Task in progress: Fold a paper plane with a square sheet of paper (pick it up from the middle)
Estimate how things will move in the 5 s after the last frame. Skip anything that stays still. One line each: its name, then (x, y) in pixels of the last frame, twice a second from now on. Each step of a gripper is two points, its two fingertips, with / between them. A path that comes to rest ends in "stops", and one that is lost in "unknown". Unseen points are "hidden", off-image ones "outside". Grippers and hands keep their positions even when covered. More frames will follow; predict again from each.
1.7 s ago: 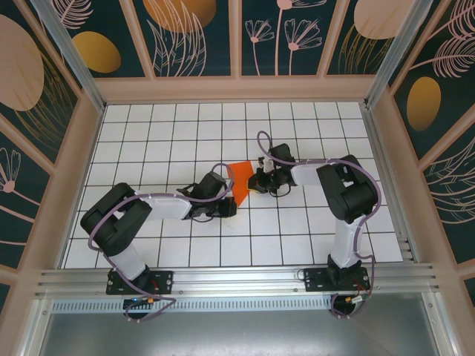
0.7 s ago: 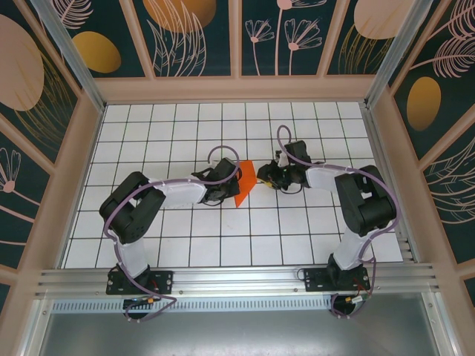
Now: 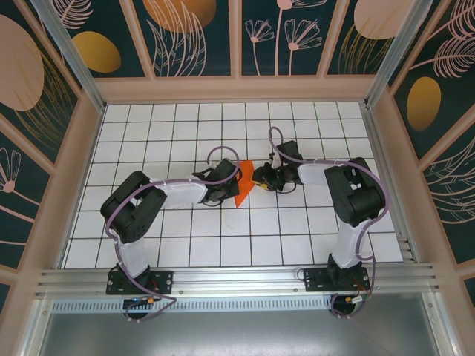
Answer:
orange folded paper: (242, 179) (242, 179) (241, 179) (252, 166) (254, 171) (252, 173) (253, 175) (253, 177) (254, 179) stops
robot's left gripper: (230, 189)/(231, 189) (230, 189)/(231, 189) (224, 186)/(228, 185) (219, 175)/(233, 172) (230, 177)/(242, 181) (236, 180)/(245, 187) (238, 181)/(244, 186) (240, 183)/(242, 184) (244, 189)/(244, 190) (244, 192)/(245, 192) (243, 194)/(245, 195)
robot's right gripper: (252, 180)/(258, 184) (250, 180)/(254, 183) (250, 182)/(251, 182) (255, 163)/(255, 163) (255, 173)/(255, 174) (251, 172)/(251, 173) (250, 176)/(250, 177) (250, 167)/(258, 177) (255, 174)/(262, 180) (254, 179)/(260, 184) (251, 184)/(257, 188)

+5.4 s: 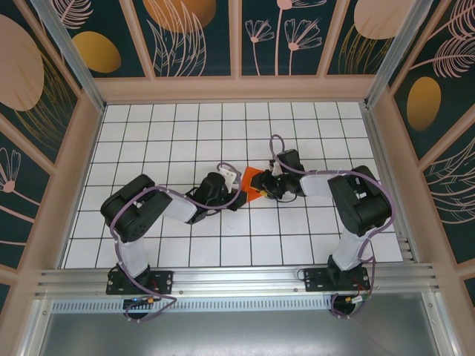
robot's left gripper: (243, 194)/(247, 195) (246, 193)/(247, 193) (243, 191)/(247, 191) (234, 184)/(241, 183) (239, 192)/(241, 191) stops

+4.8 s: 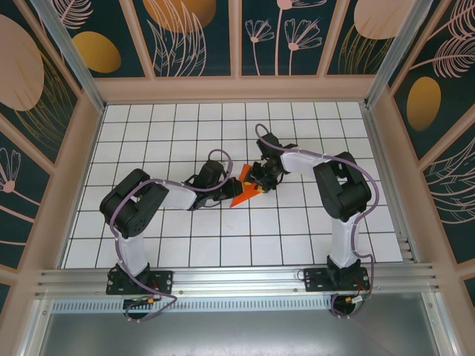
robot's right gripper: (249, 186)/(258, 191) (250, 187)/(258, 192) (249, 183)/(257, 187) (251, 175)/(253, 176) (248, 182)/(249, 182) (249, 181)/(250, 182) (262, 168)/(263, 168) (252, 172)/(253, 172) (264, 164)/(265, 165) (250, 172)/(251, 172) (248, 180)/(249, 180)

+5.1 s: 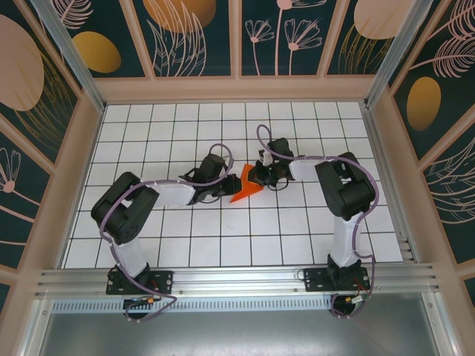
robot's left gripper: (239, 186)/(241, 186) (245, 186)/(246, 186) (243, 193)/(244, 193) (241, 196)/(241, 196) (237, 200)/(238, 200) (235, 201)/(236, 200) (232, 204)/(233, 204) (234, 195)/(235, 194) (234, 200)/(235, 199) stops
robot's right gripper: (248, 180)/(249, 180) (249, 180)/(249, 180) (249, 180)/(249, 180) (249, 180)/(249, 180) (249, 180)/(249, 180) (249, 180)/(249, 181) (249, 180)/(249, 181) (249, 180)/(249, 181) (249, 180)/(249, 180) (246, 176)/(246, 176) (238, 193)/(239, 193)

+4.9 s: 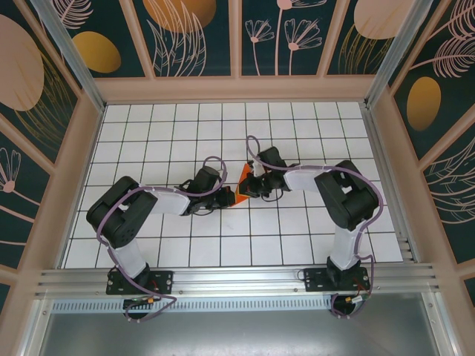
orange folded paper: (250, 182) (249, 182) (249, 181) (249, 181) (249, 181) (249, 181) (248, 182) (248, 182) (247, 183) (246, 183) (243, 161)
robot's left gripper: (234, 199)/(234, 199) (233, 200)/(234, 200) (233, 200)/(234, 200) (234, 200)/(234, 200) (234, 200)/(234, 199) (234, 200)/(234, 199) (230, 192)/(238, 190) (221, 180)/(237, 176) (212, 184)/(230, 177) (211, 185)/(227, 175) (220, 177)/(231, 168)
robot's right gripper: (239, 193)/(239, 193) (238, 194)/(239, 194) (248, 181)/(248, 181) (257, 169)/(257, 169) (243, 183)/(244, 184) (260, 166)/(260, 166) (264, 158)/(270, 162) (250, 177)/(257, 182) (245, 177)/(251, 181) (242, 181)/(243, 182) (242, 162)/(242, 163)

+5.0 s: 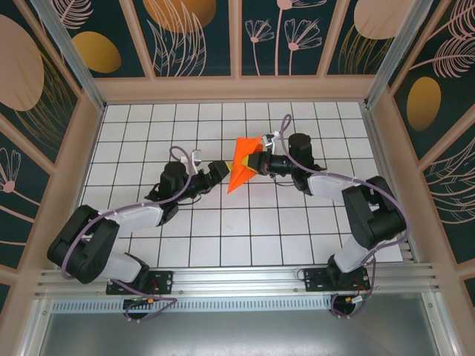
orange folded paper: (243, 161) (243, 160) (242, 162) (228, 151) (228, 165) (234, 170) (235, 171) (238, 175) (245, 179) stops
robot's left gripper: (221, 177)/(231, 167) (229, 173)/(233, 170) (233, 170)/(234, 170) (224, 157)/(224, 157) (221, 166)/(224, 166) (223, 170)/(243, 168) (189, 172)/(211, 163) (184, 176)/(205, 165) (184, 175)/(205, 164) (188, 175)/(208, 164) (194, 178)/(212, 166)
robot's right gripper: (242, 162)/(242, 162) (239, 162)/(239, 162) (242, 161)/(243, 163) (267, 155)/(280, 163) (275, 167)/(289, 176) (273, 170)/(287, 179) (232, 177)/(241, 180) (231, 185)/(240, 185) (244, 183)/(254, 182) (235, 169)/(245, 170) (231, 172)/(241, 173)

